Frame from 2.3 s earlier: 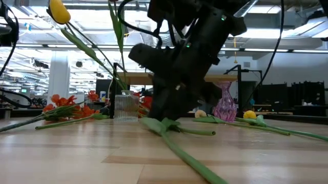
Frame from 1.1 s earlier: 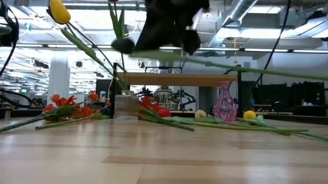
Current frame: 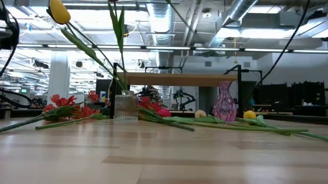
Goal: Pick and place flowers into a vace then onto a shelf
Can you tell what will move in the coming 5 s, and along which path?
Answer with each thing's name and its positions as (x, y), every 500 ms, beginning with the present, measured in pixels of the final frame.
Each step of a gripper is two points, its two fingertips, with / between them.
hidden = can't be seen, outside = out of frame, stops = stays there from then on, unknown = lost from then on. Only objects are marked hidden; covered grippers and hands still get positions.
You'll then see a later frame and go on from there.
black tulip: (174, 9) (173, 6) (164, 11) (149, 17) (145, 20) (144, 21) (140, 19) (137, 21) (135, 27) (132, 34) (128, 43)
robot's right gripper: outside outside outside outside outside outside outside outside (139, 4)/(139, 4) (135, 11)/(135, 11) (131, 21)/(132, 23)

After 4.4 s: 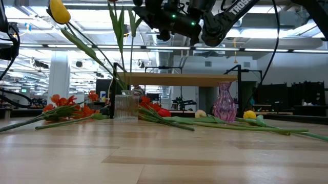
black tulip: (133, 32) (129, 41) (124, 50) (116, 59) (105, 47) stops
robot's right gripper: (136, 9)/(136, 9) (132, 18)/(132, 19) (129, 31)/(130, 32) (136, 32)/(137, 34) (167, 16)/(168, 19) (197, 45)/(199, 49) (180, 96)/(184, 97) (159, 84)/(163, 86) (159, 90)/(163, 91) (161, 111)/(166, 111) (165, 111)/(169, 111)

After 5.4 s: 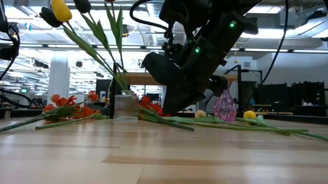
black tulip: (105, 46) (105, 46) (105, 46) (105, 46) (105, 46) (105, 46) (105, 46) (105, 46) (100, 45) (96, 44) (91, 42)
clear ribbed glass vase: (126, 107) (126, 107) (126, 107) (126, 107) (126, 107) (126, 107) (126, 107) (126, 107) (121, 107) (117, 106) (112, 106)
yellow tulip: (90, 51) (90, 51) (90, 51) (90, 51) (90, 51) (90, 51) (90, 51) (90, 51) (85, 50) (79, 49) (73, 48)
black tulip: (87, 52) (87, 52) (87, 52) (87, 52) (87, 52) (87, 52) (87, 52) (87, 52) (81, 50) (75, 48) (69, 45)
dark red tulip: (119, 47) (119, 47) (119, 47) (119, 47) (119, 47) (119, 47) (119, 47) (119, 47) (114, 46) (108, 45) (103, 44)
robot's right gripper: (165, 112)/(170, 112) (165, 112)/(169, 112) (165, 120)/(169, 120) (163, 128)/(168, 128) (161, 114)/(166, 114) (164, 114)/(168, 114) (168, 116)/(172, 116) (168, 119)/(172, 118) (168, 122)/(172, 122) (173, 128)/(176, 128) (175, 128)/(175, 128)

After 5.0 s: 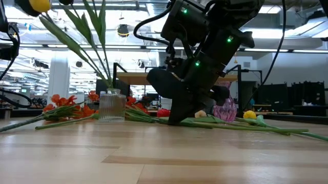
red tulip: (218, 125) (218, 125) (218, 125) (217, 125) (217, 125) (218, 125) (213, 95) (215, 30) (249, 40) (241, 24) (227, 23)
robot's right gripper: (175, 128)/(175, 128) (171, 126)/(173, 126) (162, 111)/(169, 110) (183, 119)/(192, 116) (194, 131)/(201, 129) (197, 129)/(197, 129) (190, 95)/(190, 95) (192, 31)/(192, 31) (231, 23)/(231, 23) outside outside

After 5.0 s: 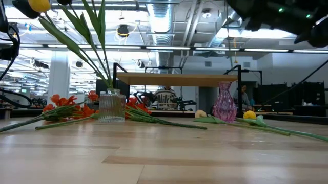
red tulip: (227, 23) (217, 38) (216, 43) (215, 52) (214, 58) (210, 59) stops
yellow tulip: (277, 127) (277, 127) (277, 127) (277, 127) (277, 127) (277, 127) (277, 127) (277, 127) (276, 127) (276, 127) (275, 118)
robot's right gripper: outside (216, 16)/(216, 16) (213, 23)/(213, 23) (211, 29)/(212, 31) (208, 39)/(210, 43) (219, 41)/(220, 46) (238, 65)/(239, 71) (254, 92)/(258, 99) (255, 108)/(262, 113) (259, 122)/(266, 125) (265, 129)/(269, 131)

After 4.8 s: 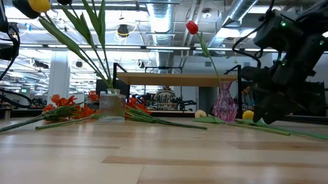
yellow tulip: (276, 127) (275, 105) (274, 82) (272, 44) (265, 23) (258, 21) (255, 20) hidden (245, 4) (236, 19) (231, 26)
robot's right gripper: (259, 127)/(267, 130) (269, 130)/(269, 130) (276, 106)/(276, 106) (252, 37)/(252, 37) (253, 4)/(253, 4) outside outside outside outside outside (235, 6)/(235, 6)

